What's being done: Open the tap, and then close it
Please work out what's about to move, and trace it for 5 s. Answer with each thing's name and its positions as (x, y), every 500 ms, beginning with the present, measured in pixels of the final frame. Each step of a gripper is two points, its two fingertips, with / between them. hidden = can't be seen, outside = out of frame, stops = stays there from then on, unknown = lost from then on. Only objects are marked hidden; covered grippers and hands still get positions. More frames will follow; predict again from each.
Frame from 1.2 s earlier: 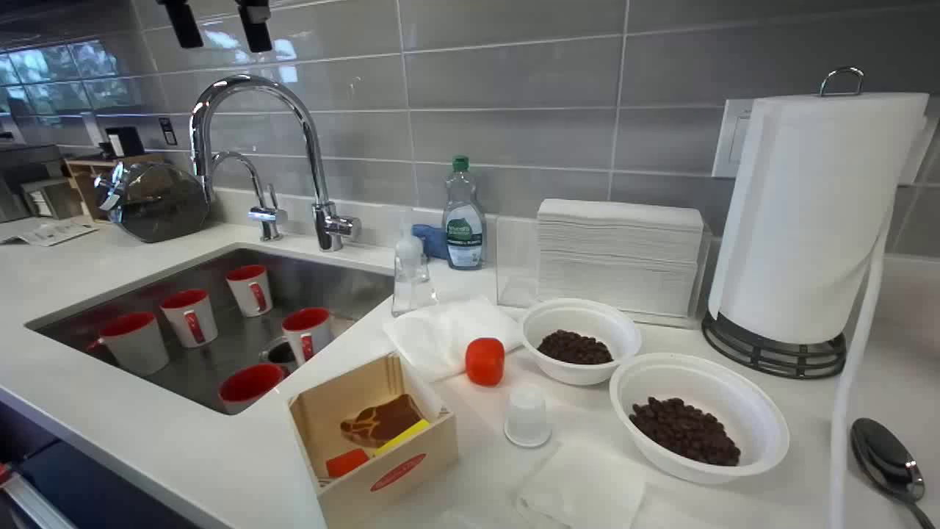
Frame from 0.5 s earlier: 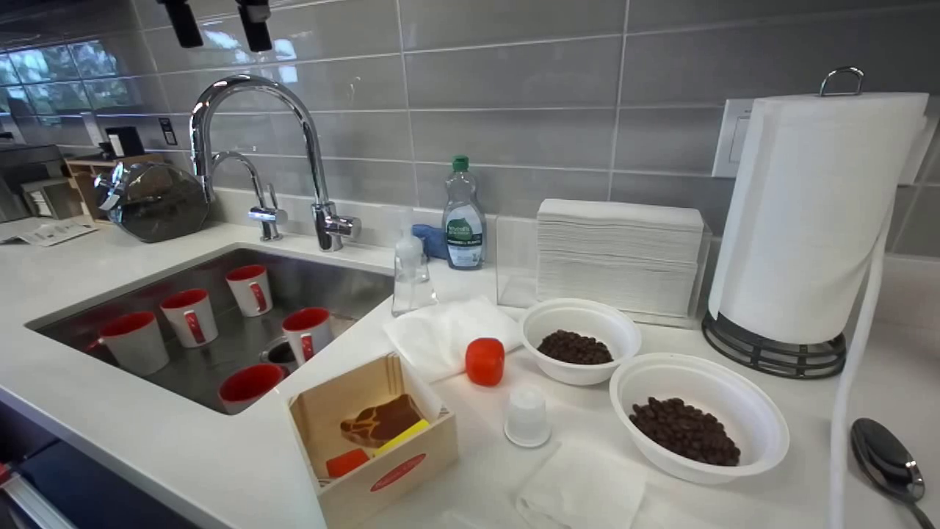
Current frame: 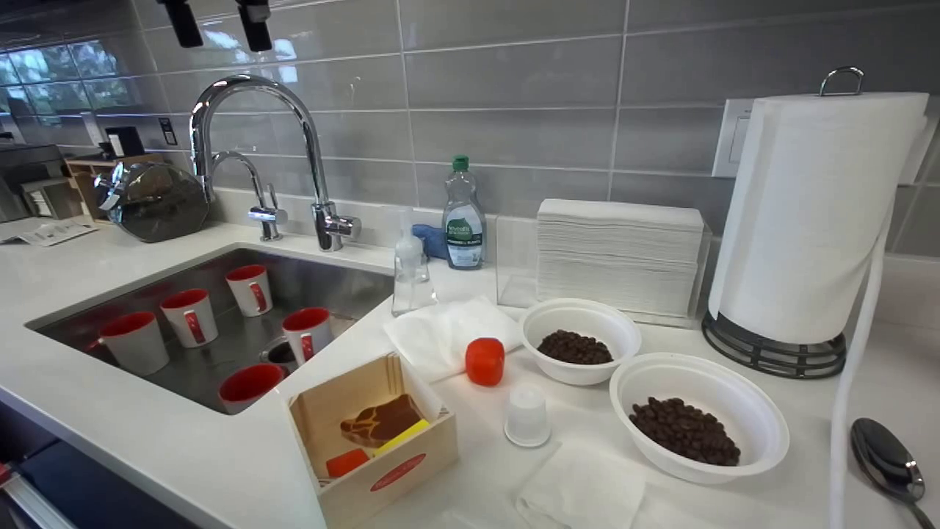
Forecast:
gripper: (260, 50)/(197, 47) (272, 86)/(215, 84) (308, 152)/(263, 148) (336, 185)/(299, 172) (347, 204)/(314, 190) (351, 223)/(320, 208) (359, 232)/(330, 217) (366, 237)/(338, 223) (376, 236)/(348, 223) (384, 233)/(356, 222) (398, 230)/(369, 222)

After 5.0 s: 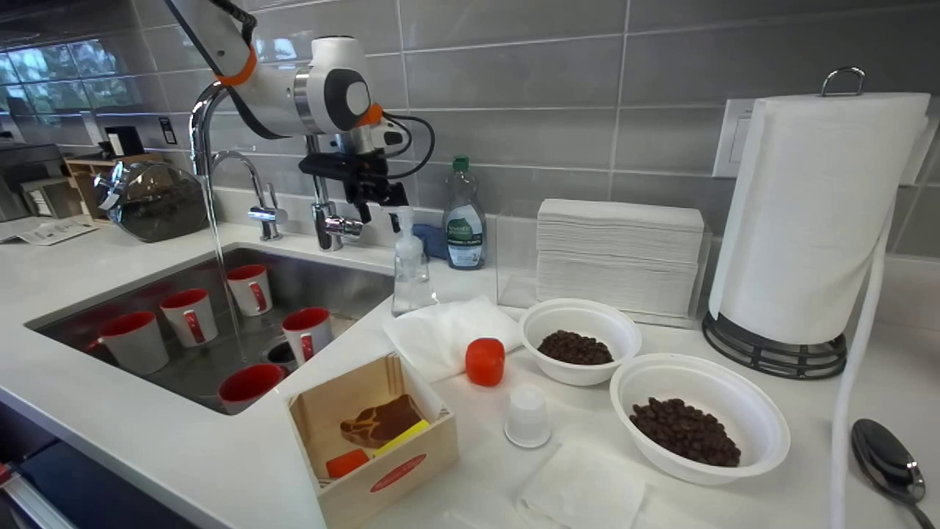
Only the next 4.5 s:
gripper: (398, 230)/(369, 222) (396, 231)/(367, 224) (397, 233)/(368, 226) (394, 236)/(366, 229) (390, 236)/(361, 229) (388, 237)/(359, 229) (365, 239)/(334, 228) (346, 232)/(314, 220) (354, 211)/(322, 199) (348, 186)/(311, 175)

